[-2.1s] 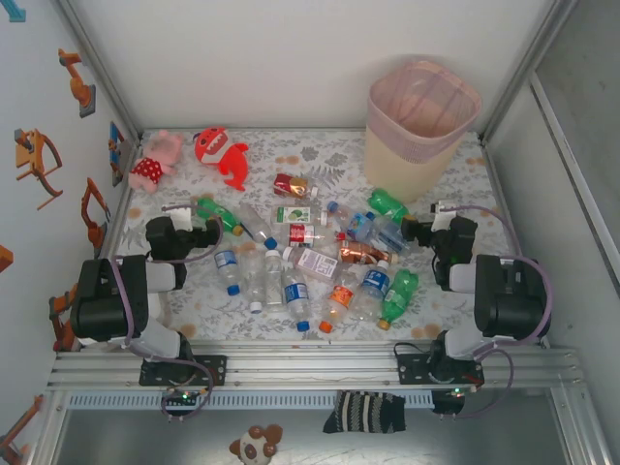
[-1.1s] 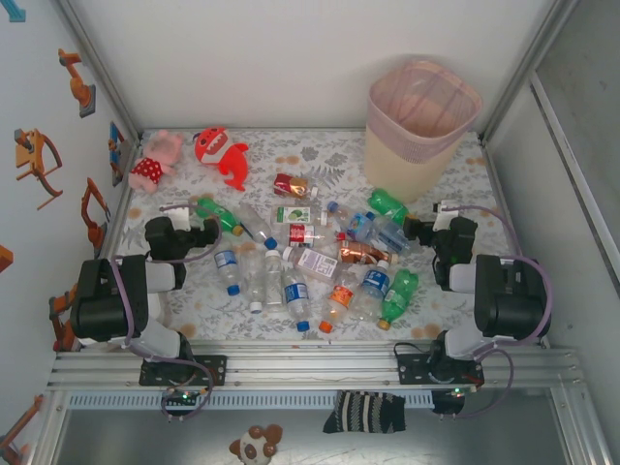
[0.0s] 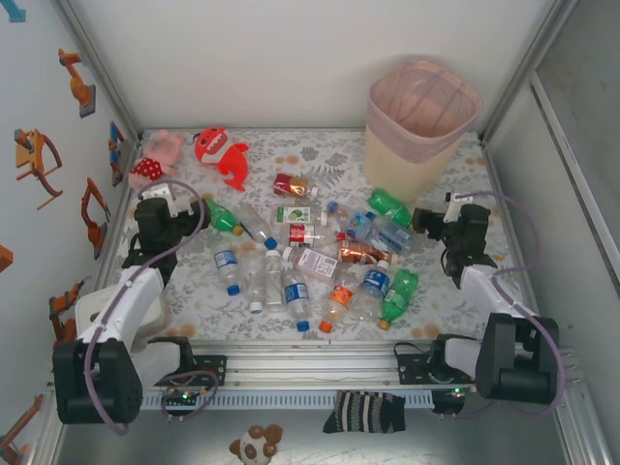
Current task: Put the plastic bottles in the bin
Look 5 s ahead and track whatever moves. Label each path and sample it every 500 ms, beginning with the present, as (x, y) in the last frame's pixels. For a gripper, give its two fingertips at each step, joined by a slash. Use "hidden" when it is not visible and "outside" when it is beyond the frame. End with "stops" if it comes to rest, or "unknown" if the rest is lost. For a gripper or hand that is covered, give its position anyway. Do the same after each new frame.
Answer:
clear bottle with blue label and blue cap: (227, 266) (227, 266) (226, 266) (225, 266) (224, 259) (243, 240) (278, 225) (293, 221) (295, 218) (308, 208) (346, 170)
robot's left gripper: (166, 213)/(200, 205) (192, 248)/(224, 239) (209, 272)/(235, 266) (217, 276)/(237, 271) (217, 271)/(233, 267) (238, 239)/(252, 239) (283, 231)/(294, 237) (294, 226)/(305, 232) (296, 224)/(307, 231) (296, 220)/(311, 231) (276, 215)/(295, 229)
robot's right gripper: (420, 210)/(451, 213) (416, 221)/(443, 230) (416, 218)/(442, 227) (415, 220)/(441, 229) (416, 216)/(440, 226) (381, 206)/(403, 212) (310, 200)/(334, 198) (288, 210)/(310, 208) (286, 208)/(307, 206) (292, 204)/(308, 202) (355, 135)/(373, 138)

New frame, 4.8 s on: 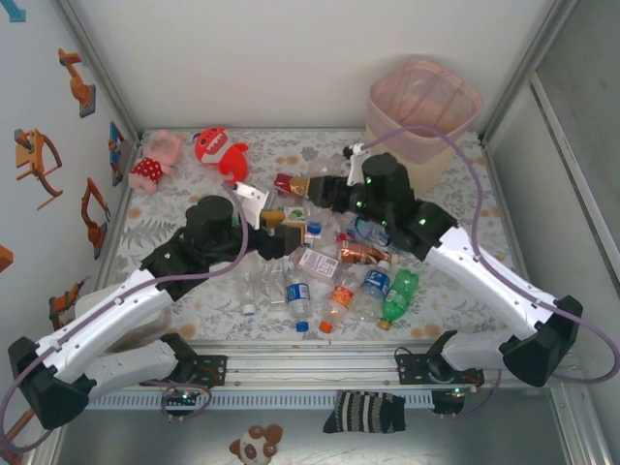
clear bottle with blue label and blue cap: (322, 193) (394, 126) (430, 101) (450, 125) (441, 131) hidden hidden hidden hidden hidden hidden
cream bin with pink liner: (418, 129) (418, 129) (419, 129) (421, 136) (423, 145) stops
robot's left gripper: (285, 215)/(303, 229) (269, 218)/(289, 231) (262, 221)/(282, 234) (264, 224)/(285, 235) (263, 223)/(284, 234) (258, 224)/(279, 233) (251, 236)/(273, 243) (240, 250)/(263, 254) (236, 267)/(259, 270) (237, 294)/(259, 294) (241, 308)/(257, 309)
robot's right gripper: (310, 183)/(328, 182) (407, 83)/(425, 90) (424, 88)/(439, 96) (443, 117)/(460, 122) (448, 114)/(466, 118) (394, 131)/(409, 135) (379, 154)/(397, 159) (382, 139)/(404, 146) (402, 109)/(427, 116) (415, 132)/(443, 139) (416, 149)/(444, 156)

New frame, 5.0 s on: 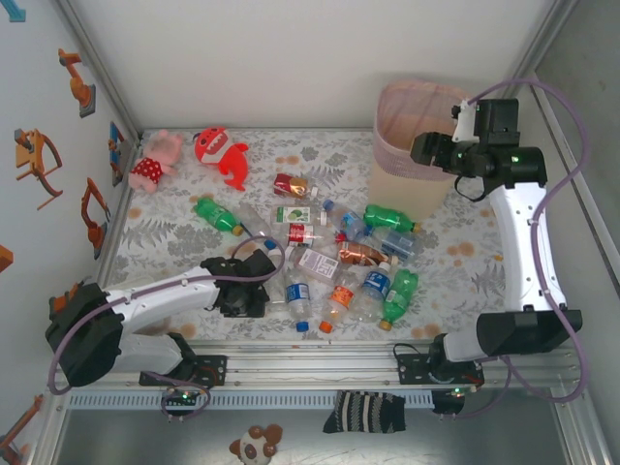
clear bottle with white cap: (249, 281) (249, 279) (284, 239) (316, 205) (333, 201) (348, 197) (352, 188) (376, 152) (418, 111) hidden hidden
robot's left gripper: (241, 308)/(257, 309) (244, 305)/(255, 305) (270, 260)/(279, 262) (318, 236)/(324, 242) (344, 235)/(345, 242) (351, 241)/(351, 248) (350, 236)/(350, 252) (313, 217)/(325, 239) (300, 212)/(316, 232) stops
robot's right gripper: (416, 149)/(444, 156) (419, 150)/(447, 157) (385, 168)/(410, 169) (342, 188)/(358, 178) (340, 195)/(349, 178) (339, 188)/(351, 173) (344, 182)/(354, 170) (361, 128)/(380, 123) (423, 77)/(444, 81) (408, 132)/(425, 136) (393, 166)/(409, 170)

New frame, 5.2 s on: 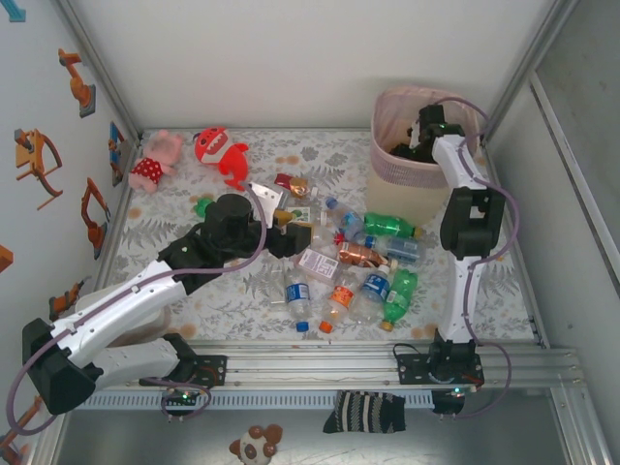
green bottle with yellow cap: (218, 215) (218, 215) (218, 215) (218, 215) (218, 215) (218, 215) (218, 215) (222, 204) (236, 170) (283, 158) (316, 165)
robot's left gripper: (293, 215)/(312, 228) (275, 223)/(298, 232) (253, 239)/(277, 241) (230, 243)/(252, 235) (224, 235)/(239, 225) (227, 233)/(239, 224) (228, 237)/(239, 230) (228, 236)/(235, 231) (235, 205)/(242, 203) (277, 196)/(282, 200) (309, 209)/(310, 217)
robot's right gripper: (390, 167)/(408, 173) (394, 153)/(417, 160) (410, 122)/(436, 129) (426, 120)/(455, 127) (425, 131)/(454, 138) (428, 130)/(458, 137) (428, 131)/(458, 139) (428, 131)/(458, 138) (404, 134)/(429, 138) (344, 146)/(360, 134) (320, 164)/(328, 137)

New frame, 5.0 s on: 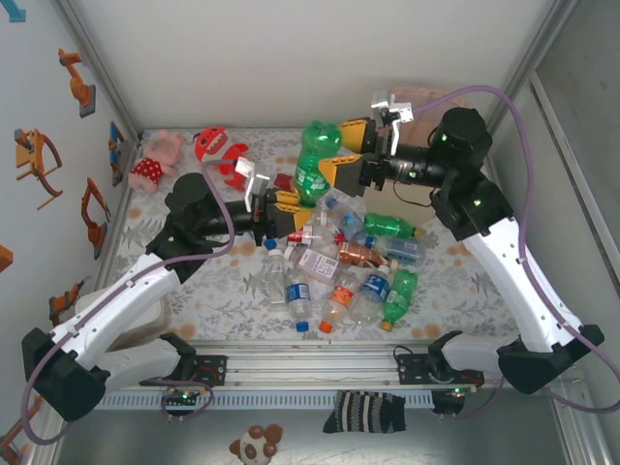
green bottle with yellow cap: (315, 165) (331, 172) (336, 166) (387, 116) (432, 120) (442, 141) hidden hidden hidden hidden hidden
robot's left gripper: (308, 208)/(308, 216) (320, 216)/(320, 225) (317, 205)/(317, 224) (301, 200)/(308, 222) (298, 199)/(305, 219) (297, 199)/(305, 219) (295, 200)/(304, 219) (291, 198)/(301, 216) (286, 197)/(298, 213) (260, 200)/(279, 205) (231, 220)/(253, 214)
robot's right gripper: (321, 164)/(329, 137) (318, 165)/(321, 144) (320, 157)/(324, 141) (367, 98)/(388, 89) (427, 95)/(453, 95) (430, 130)/(453, 133) (421, 156)/(441, 159) (418, 161)/(442, 165) (431, 133)/(458, 138) (441, 122)/(470, 128) (437, 136)/(465, 142)

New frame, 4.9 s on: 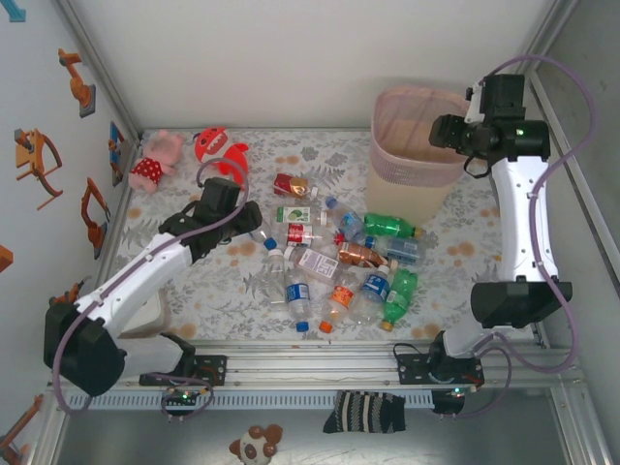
clear bottle with red label and blue cap: (256, 226) (255, 226) (254, 226) (252, 227) (251, 228) (250, 228) (246, 203) (270, 187) (300, 209) (310, 219) (308, 221)
robot's left gripper: (232, 218)/(253, 212) (233, 221)/(257, 209) (245, 232)/(267, 218) (246, 239)/(264, 227) (247, 242)/(265, 230) (247, 241)/(262, 232) (241, 211)/(257, 203) (273, 192)/(283, 198) (309, 216)/(307, 234) (315, 227)/(311, 248) (314, 230)/(309, 251)
robot's right gripper: (437, 134)/(466, 141) (437, 139)/(466, 146) (438, 143)/(467, 150) (438, 144)/(466, 151) (438, 144)/(466, 151) (440, 143)/(468, 150) (422, 147)/(447, 153) (370, 164)/(388, 161) (324, 201)/(330, 175) (305, 214)/(306, 186) (303, 212)/(304, 192)

